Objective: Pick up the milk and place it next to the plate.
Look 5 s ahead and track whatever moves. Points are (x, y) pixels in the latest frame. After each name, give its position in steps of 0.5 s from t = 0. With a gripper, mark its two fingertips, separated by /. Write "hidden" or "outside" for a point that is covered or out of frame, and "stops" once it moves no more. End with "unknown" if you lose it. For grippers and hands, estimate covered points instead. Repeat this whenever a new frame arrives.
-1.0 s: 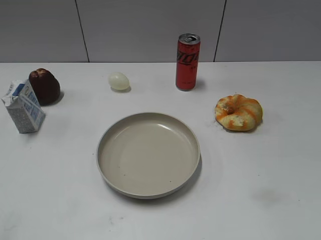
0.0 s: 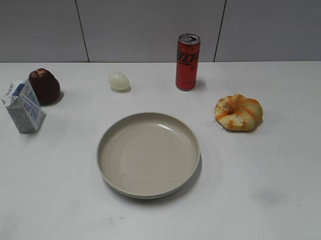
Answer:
white and blue milk carton: (24, 106) (24, 106) (24, 106) (24, 106) (24, 106) (24, 106) (40, 86) (104, 77) (139, 89) (145, 94) (146, 95)
robot's left gripper: outside outside outside outside/(21, 85) (7, 106)/(34, 108) (18, 110)/(31, 111) (37, 89)/(46, 93) (107, 61)/(109, 70) (145, 89)/(145, 99) (148, 92)/(146, 105) (140, 52)/(141, 72)

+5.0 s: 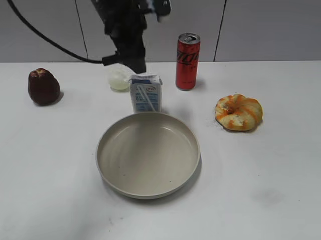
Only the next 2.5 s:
robot's left gripper: (140, 52)/(141, 72) (39, 11)/(64, 16) outside outside outside outside

